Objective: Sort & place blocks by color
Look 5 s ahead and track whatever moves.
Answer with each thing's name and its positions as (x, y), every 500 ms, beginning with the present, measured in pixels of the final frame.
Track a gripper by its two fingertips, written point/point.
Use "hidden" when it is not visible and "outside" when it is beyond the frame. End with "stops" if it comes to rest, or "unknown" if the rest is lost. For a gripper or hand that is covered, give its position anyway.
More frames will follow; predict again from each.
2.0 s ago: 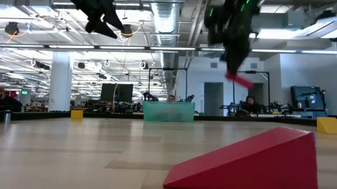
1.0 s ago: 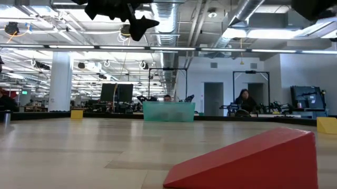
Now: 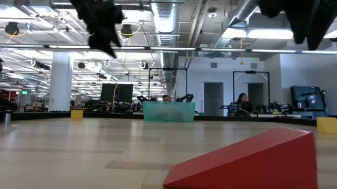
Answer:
robot's left gripper: (119, 55)/(122, 44) (103, 65)/(107, 58) (106, 64)/(111, 58) (106, 65)/(112, 59) (94, 69)/(98, 63) (72, 68)/(72, 63) (76, 51)/(79, 41) (74, 52)/(80, 44) (64, 58)/(73, 54) (73, 86)/(88, 88) (74, 109)/(91, 110)
robot's right gripper: (302, 44)/(317, 49) (301, 100)/(326, 100) (314, 124)/outside (319, 130)/outside (201, 49)/(205, 58) outside outside outside outside outside/(126, 12) outside

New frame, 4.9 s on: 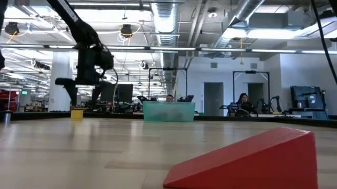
yellow block: (77, 114) (78, 114) (80, 114) (84, 97) (88, 72) hidden hidden hidden hidden hidden hidden
robot's left gripper: (76, 104)/(92, 105) (73, 112)/(90, 114) (77, 113)/(85, 113) (87, 101)/(92, 102) (64, 54)/(67, 51) outside outside outside outside outside outside
robot's right gripper: outside outside/(191, 1) outside outside outside outside/(232, 3) (204, 29)/(197, 74) (193, 25)/(192, 71) (241, 65)/(224, 104) (282, 100)/(250, 123) (285, 100)/(251, 124)

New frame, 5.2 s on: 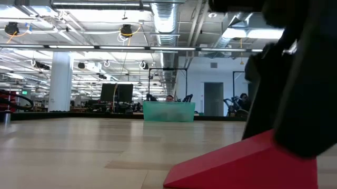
red wedge block: (256, 163) (241, 164) (241, 93) hidden hidden hidden hidden hidden hidden hidden hidden
robot's left gripper: outside outside outside outside (103, 20)/outside (107, 9)/outside (94, 10)/outside (91, 18)/(87, 6) (94, 32)/(94, 31) (96, 55)/(95, 55) (90, 46)/(90, 46)
robot's right gripper: (291, 156)/(252, 155) outside/(239, 173) (257, 107)/(248, 110) outside outside outside/(299, 1) (267, 12)/(266, 16) (268, 43)/(268, 43) (262, 53)/(262, 53) (262, 54)/(262, 56) (262, 54)/(261, 56)

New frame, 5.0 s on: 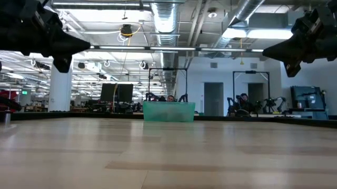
robot's left gripper: (90, 46)/(90, 46) (92, 59)/(92, 59) stops

